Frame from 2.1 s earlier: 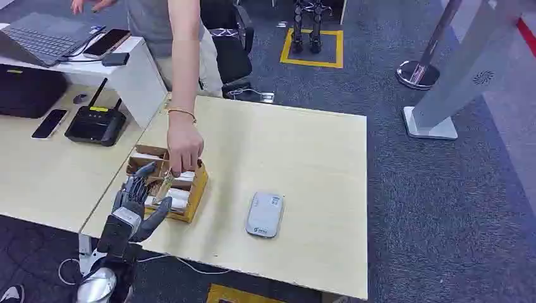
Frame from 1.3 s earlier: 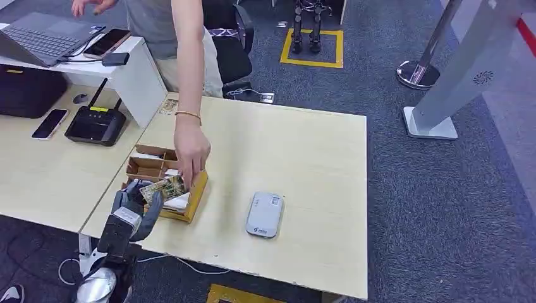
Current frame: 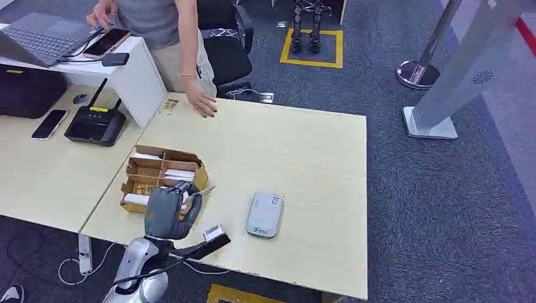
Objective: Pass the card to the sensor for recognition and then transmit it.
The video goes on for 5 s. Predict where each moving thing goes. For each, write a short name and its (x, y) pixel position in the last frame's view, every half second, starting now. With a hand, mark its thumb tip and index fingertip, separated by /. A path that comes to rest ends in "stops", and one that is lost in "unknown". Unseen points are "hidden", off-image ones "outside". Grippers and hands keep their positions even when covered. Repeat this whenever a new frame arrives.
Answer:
printed picture card: (198, 193) (216, 201) (230, 202) (238, 205) (249, 214) (257, 220) (257, 217) (241, 190) (213, 158) (180, 124) (180, 109)
five-fingered robot hand: (198, 196)/(193, 187) (220, 205)/(220, 197) (230, 206)/(233, 197) (238, 209)/(244, 201) (251, 219)/(257, 211) (259, 225)/(267, 219) (259, 222)/(267, 216) (241, 195)/(248, 188) (211, 163)/(217, 156) (178, 131)/(184, 123) (175, 125)/(183, 110)
human hand on the right: (193, 105)/(205, 116) (193, 105)/(205, 116) (193, 106)/(205, 117) (193, 106)/(205, 117) (193, 106)/(206, 117) (193, 106)/(206, 117) (193, 106)/(206, 117) (190, 105)/(205, 117) (199, 113)/(205, 122) (185, 114)/(191, 120) (181, 104)/(186, 108)
human hand on the left: (110, 22)/(106, 29) (116, 13)/(113, 23) (110, 9)/(105, 16) (108, 8)/(104, 14) stops

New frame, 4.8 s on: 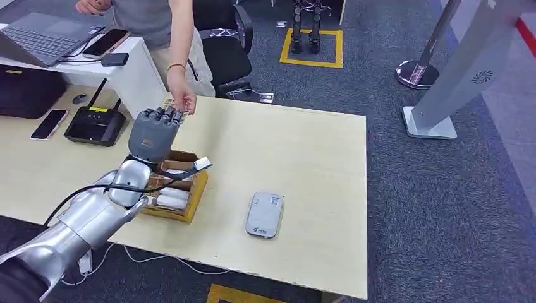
printed picture card: (177, 116) (186, 99) (193, 98) (193, 101) (195, 104) stops
five-fingered robot hand: (174, 123)/(180, 116) (176, 128)/(187, 102) (187, 138)/(183, 94) (171, 149)/(141, 98) (164, 175)/(125, 123) (169, 197)/(132, 146) (174, 209)/(140, 161) (178, 216)/(152, 169) (183, 220)/(167, 172) (188, 225)/(185, 178) (193, 230)/(203, 185)
human hand on the right: (179, 110)/(185, 113) (183, 96)/(188, 101) (185, 94)/(191, 100) (185, 95)/(191, 102) (184, 99)/(193, 108) (185, 102)/(194, 112) (187, 101)/(192, 112) (190, 103)/(196, 112) (194, 105)/(203, 112) stops
human hand on the left: (104, 8)/(100, 14) (104, 8)/(101, 14) (105, 7)/(102, 13) (107, 6)/(103, 12) (107, 5)/(104, 11) (106, 5)/(103, 11) (104, 6)/(100, 12) (103, 7)/(99, 15) (102, 10)/(99, 19) (100, 20)/(95, 29) (98, 30)/(92, 39)

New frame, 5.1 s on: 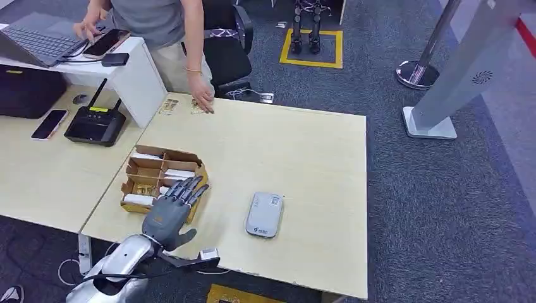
printed picture card: hidden hidden hidden hidden hidden hidden hidden hidden (170, 205) (171, 190) (170, 141)
five-fingered robot hand: (194, 231)/(207, 186) (185, 231)/(201, 188) (178, 232)/(195, 190) (170, 230)/(185, 188) (160, 226)/(173, 183) (161, 219)/(174, 175) (158, 221)/(172, 176) (162, 215)/(171, 190) (165, 210)/(171, 198) (167, 195)/(174, 183) (166, 148)/(172, 138)
human hand on the right: (197, 102)/(207, 113) (195, 102)/(205, 114) (195, 102)/(205, 114) (195, 102)/(205, 114) (195, 102)/(205, 115) (195, 102)/(205, 115) (195, 102)/(205, 115) (190, 103)/(198, 116) (178, 103)/(185, 119) (173, 106)/(176, 120) (173, 102)/(171, 111)

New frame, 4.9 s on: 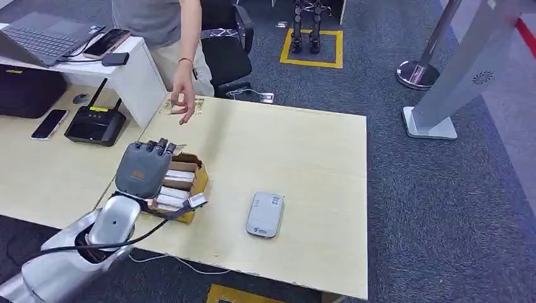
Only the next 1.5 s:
printed picture card: (171, 148) (166, 110) (168, 96) (184, 97)
five-fingered robot hand: (167, 156)/(173, 146) (162, 116)/(168, 106) (160, 102)/(167, 86) (158, 114)/(172, 71)
human hand on the right: (173, 104)/(172, 113) (173, 96)/(170, 103) (175, 91)/(173, 99) (188, 92)/(192, 98)

